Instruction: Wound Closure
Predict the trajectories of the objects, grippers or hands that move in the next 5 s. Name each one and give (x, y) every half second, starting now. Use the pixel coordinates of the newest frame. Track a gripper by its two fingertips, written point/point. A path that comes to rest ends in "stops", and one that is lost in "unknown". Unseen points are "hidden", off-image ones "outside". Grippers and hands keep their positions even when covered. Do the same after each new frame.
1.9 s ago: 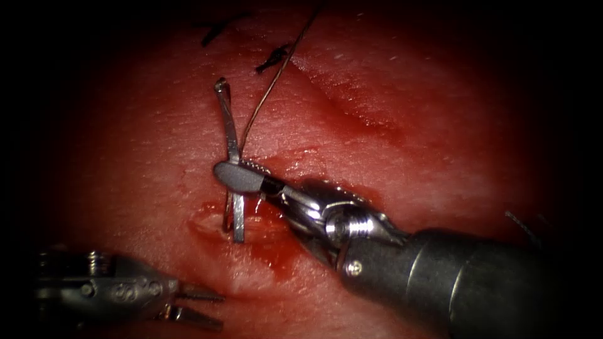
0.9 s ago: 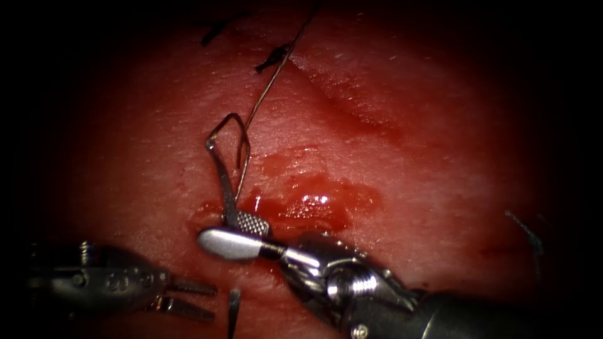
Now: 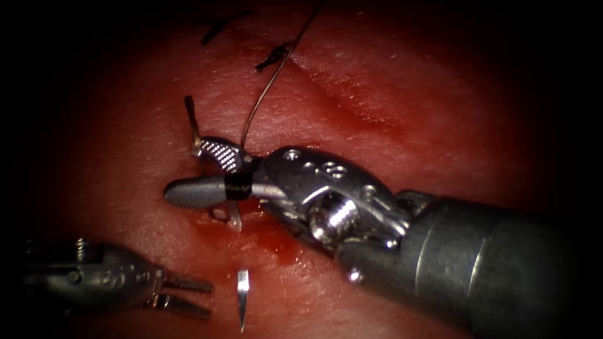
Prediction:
curved suture needle: (232, 228) (239, 241) (238, 251) (245, 233) (246, 225) (253, 217) (247, 249) (188, 280) (113, 304) (118, 245) (127, 188)
brown suture thread: (247, 127) (258, 123) (265, 124) (272, 117) (273, 116) (278, 121) (277, 127) (267, 141) (255, 159) (245, 166) (236, 169)
left gripper: (213, 286)/(211, 313) (212, 289)/(210, 316) (209, 288)/(205, 324) (217, 277)/(210, 333) (247, 251)/(244, 315) (261, 252)/(261, 291) (257, 279)/(254, 305) outside outside outside (33, 209)/(31, 219)
right gripper: (165, 194)/(195, 143) (194, 187)/(203, 166) (228, 206)/(239, 178) (302, 198)/(318, 152) (300, 228)/(316, 180) (301, 238)/(317, 189) (315, 294)/(328, 227) (279, 303)/(292, 234) (226, 290)/(239, 226) (235, 292)/(244, 252) (246, 294)/(251, 275)

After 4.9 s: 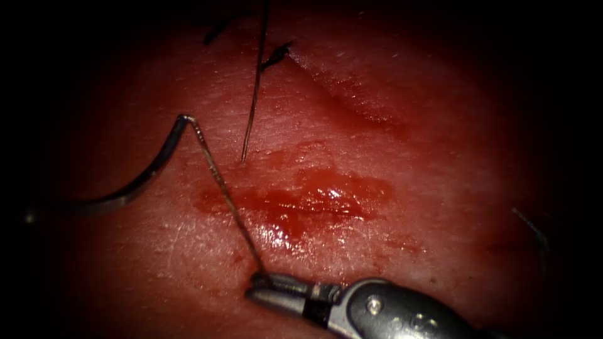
curved suture needle: (127, 188) hidden hidden hidden hidden hidden (104, 64) (106, 64) hidden hidden hidden
brown suture thread: (236, 171) (238, 156) (240, 140) (237, 141) (234, 146) (233, 146) (226, 160) (207, 181) (189, 188) (207, 181) (247, 169)
right gripper: (247, 294)/(252, 278) (237, 296)/(250, 255) (227, 297)/(248, 232) (239, 299)/(261, 225) (256, 300)/(277, 223) (240, 264)/(252, 229) (221, 293)/(225, 278) outside outside outside outside

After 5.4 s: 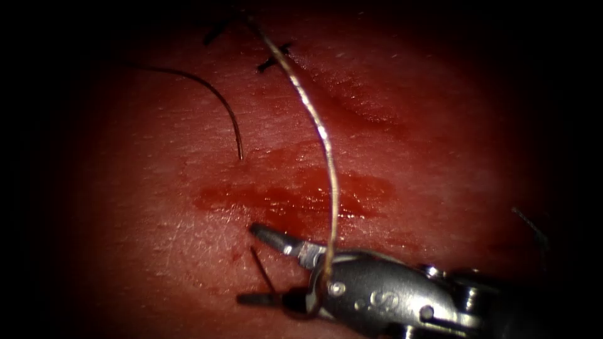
brown suture thread: (278, 160) (322, 166) (345, 173) (318, 174) (311, 186) (314, 188) (333, 199) (354, 191) (324, 196) (283, 184) (242, 167)
right gripper: (236, 299)/(251, 229) (249, 317)/(254, 285) outside outside (247, 322)/(252, 242) (236, 310)/(241, 238) (218, 301)/(220, 273) outside outside outside (226, 338)/(218, 274)

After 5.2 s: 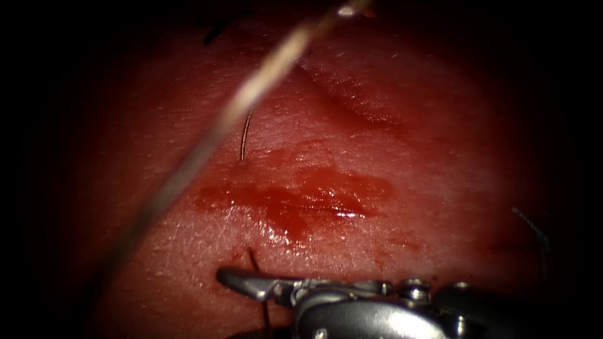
brown suture thread: (226, 160) (250, 165) (247, 169) (271, 184) (299, 193) (317, 193) (336, 193) (343, 193) (344, 193) (344, 189) (344, 178)
right gripper: (226, 338)/(218, 274) (225, 332)/(224, 322) (231, 338)/(220, 299) (310, 296)/(320, 222) (322, 170)/(349, 124) (286, 103)/(319, 81) (261, 100)/(292, 88) (233, 105)/(262, 94) (227, 119)/(242, 107) (238, 129)/(248, 107) (266, 130)/(290, 85)

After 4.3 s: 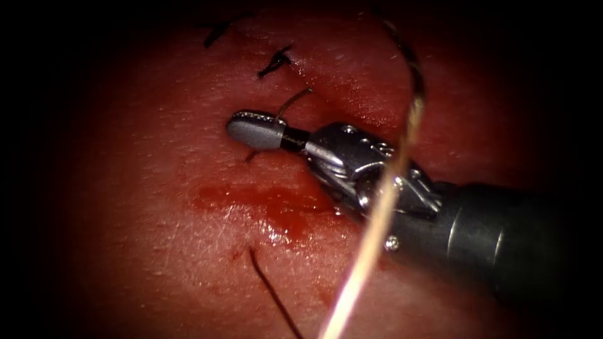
curved suture needle: hidden hidden (140, 105) (80, 118) hidden hidden hidden hidden hidden hidden hidden
brown suture thread: (344, 193) (344, 183) (324, 174) (245, 174) (245, 174) (246, 174) (247, 174) (245, 174) stops
left gripper: outside outside (89, 122)/(97, 153) (97, 103)/(116, 174) (92, 136)/(106, 203) (231, 269)/(220, 335) (300, 290)/(290, 336) (284, 287)/(279, 318) (269, 285)/(268, 301) (265, 260)/(264, 276) (264, 259)/(263, 274)
right gripper: (227, 128)/(232, 116) (255, 130)/(273, 94) (303, 144)/(330, 87) (406, 200)/(421, 137) (399, 220)/(413, 158) (394, 221)/(409, 159) (376, 228)/(391, 164) (364, 240)/(380, 173) (353, 252)/(368, 183) (228, 303)/(235, 218) (188, 296)/(196, 213)

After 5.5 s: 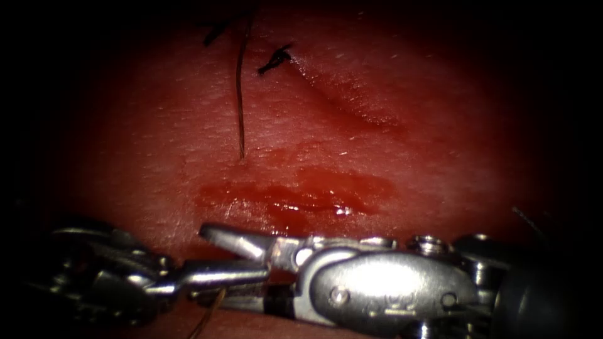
brown suture thread: (241, 174) (241, 176) (241, 177) (250, 205) (250, 212) (254, 213) (253, 190) (257, 161) (260, 174) (265, 182) (272, 174)
left gripper: (269, 268)/(268, 280) (265, 262)/(265, 276) (262, 255)/(262, 272) (199, 207)/(216, 282) (165, 160)/(203, 290) (195, 238)/(199, 287) (181, 211)/(185, 236) (206, 164)/(211, 188) (229, 175)/(234, 199) (229, 171)/(236, 210) (170, 112)/(187, 237)
right gripper: (192, 297)/(201, 231) (205, 274)/(208, 231) (219, 252)/(216, 232) (271, 195)/(270, 178) (301, 190)/(301, 175) (299, 190)/(299, 175) (303, 200)/(312, 163) (317, 218)/(335, 127) (250, 213)/(256, 133) (254, 197)/(256, 174) (320, 183)/(323, 164)

